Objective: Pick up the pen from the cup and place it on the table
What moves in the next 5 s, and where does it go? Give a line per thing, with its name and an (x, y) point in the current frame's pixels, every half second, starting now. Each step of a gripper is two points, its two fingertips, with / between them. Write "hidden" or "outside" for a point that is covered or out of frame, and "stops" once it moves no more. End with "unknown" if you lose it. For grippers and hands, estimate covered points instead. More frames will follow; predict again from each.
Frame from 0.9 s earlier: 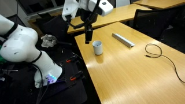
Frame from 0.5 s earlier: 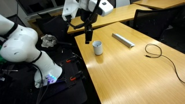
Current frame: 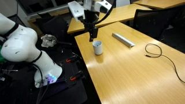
gripper: (91, 41)/(86, 33) (97, 42)/(88, 38) (99, 44)/(90, 42) (100, 44)/(90, 43) (99, 42)/(90, 42) (98, 41)/(93, 41) (99, 42)/(94, 42) (99, 43)/(95, 43) (100, 44)/(95, 45) (100, 46)/(96, 46) (98, 46)/(97, 47)

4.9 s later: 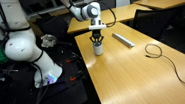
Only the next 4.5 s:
black pen: (98, 49) (98, 47) (98, 43) (98, 39) (94, 38) (90, 38) (87, 41) (88, 44) (89, 47) (90, 50)
gripper: (98, 47)/(96, 47) (98, 45)/(97, 45) (98, 41)/(97, 41) (99, 37)/(98, 37) (96, 38)/(95, 38) (91, 38)/(90, 38) (88, 41)/(87, 41) (88, 43)/(86, 43) (90, 42)/(84, 43) (90, 39)/(82, 40)

